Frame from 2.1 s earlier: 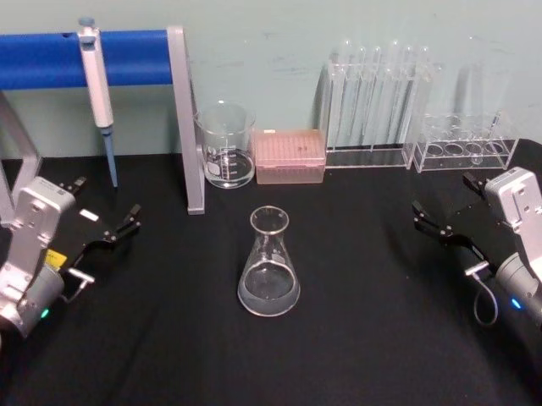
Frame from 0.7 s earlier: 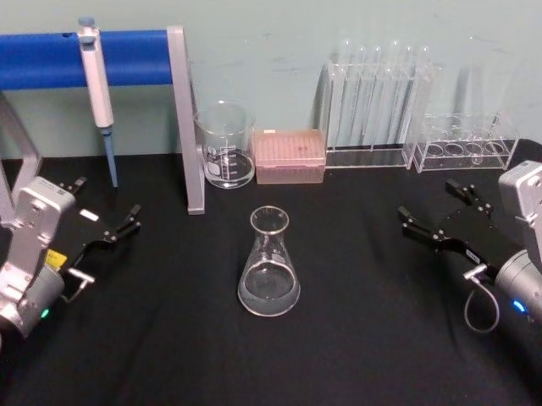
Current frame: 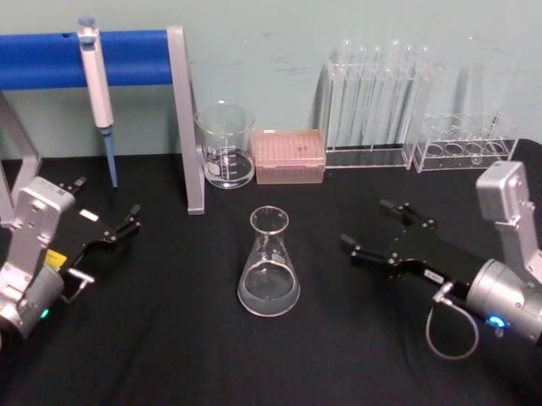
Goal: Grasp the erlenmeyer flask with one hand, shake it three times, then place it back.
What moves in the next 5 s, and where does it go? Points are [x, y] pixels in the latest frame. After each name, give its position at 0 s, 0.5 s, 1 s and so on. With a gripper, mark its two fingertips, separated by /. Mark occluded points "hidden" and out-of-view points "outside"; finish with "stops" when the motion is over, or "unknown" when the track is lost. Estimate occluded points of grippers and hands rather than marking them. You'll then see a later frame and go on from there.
glass erlenmeyer flask: [269, 265] [269, 265] [269, 265] [269, 265] [269, 265] [269, 265] [269, 265] [270, 264] [272, 250] [276, 228] [287, 192]
robot's right gripper: [349, 240]/[387, 207] [304, 262]/[337, 224] [271, 261]/[303, 222] [254, 254]/[287, 215] [247, 246]/[280, 208] [244, 247]/[277, 209] [245, 246]/[277, 210] [251, 237]/[269, 217] [254, 234]/[269, 217] [261, 196]/[277, 179] [275, 158]/[293, 141]

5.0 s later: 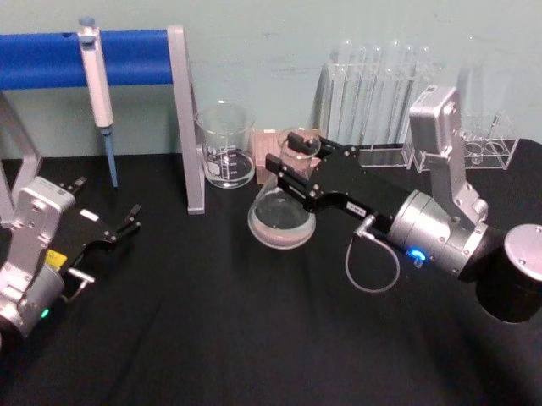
glass erlenmeyer flask: [287, 192] [293, 189] [295, 192] [291, 196] [271, 210] [242, 237] [224, 259] [227, 253] [260, 213] [305, 182] [331, 173]
robot's right gripper: [275, 158]/[293, 141] [280, 156]/[299, 139] [283, 159]/[301, 143] [281, 161]/[299, 145] [261, 173]/[279, 155] [223, 205]/[239, 184] [201, 232]/[214, 207] [199, 234]/[212, 209] [245, 179]/[262, 160] [293, 149]/[313, 134] [322, 139]/[342, 126]

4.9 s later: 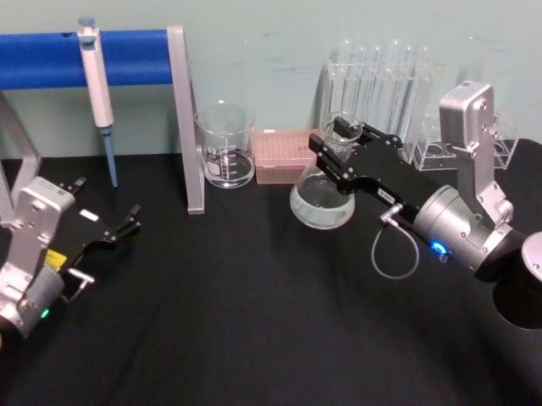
glass erlenmeyer flask: [329, 174] [325, 177] [290, 198] [246, 233] [229, 261] [240, 240] [287, 205] [327, 179] [350, 172] [345, 175] [317, 185]
robot's right gripper: [318, 140]/[339, 126] [320, 139]/[341, 126] [275, 164]/[294, 147] [229, 202]/[245, 180] [209, 233]/[222, 208] [223, 210]/[238, 187] [275, 164]/[294, 147] [319, 143]/[340, 130] [346, 137]/[368, 125] [341, 138]/[362, 126] [297, 154]/[316, 140]

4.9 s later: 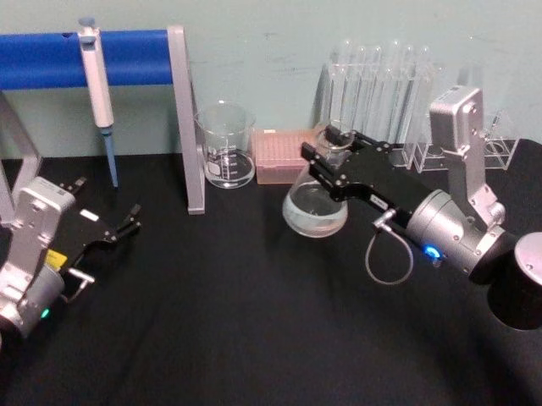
glass erlenmeyer flask: [321, 183] [299, 194] [285, 205] [284, 215] [284, 226] [285, 237] [286, 243] [286, 246] [286, 248] stops
robot's right gripper: [309, 149]/[329, 135] [274, 166]/[293, 150] [272, 170]/[290, 154] [270, 181]/[288, 166] [268, 195]/[286, 180] [270, 205]/[287, 191] [270, 212]/[287, 197] [271, 215]/[288, 201] [270, 217]/[288, 203] [271, 219]/[288, 204] [266, 221]/[291, 200]

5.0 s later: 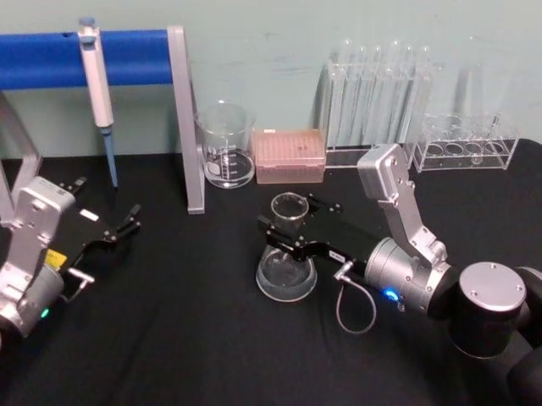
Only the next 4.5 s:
robot's right gripper: [266, 221]/[291, 200] [260, 228]/[298, 195] [261, 229]/[299, 197] [279, 243]/[315, 210] [309, 246]/[346, 214] [336, 214]/[378, 186] [349, 178]/[396, 158] [346, 206]/[392, 188] [349, 221]/[393, 203] [348, 221]/[392, 204]

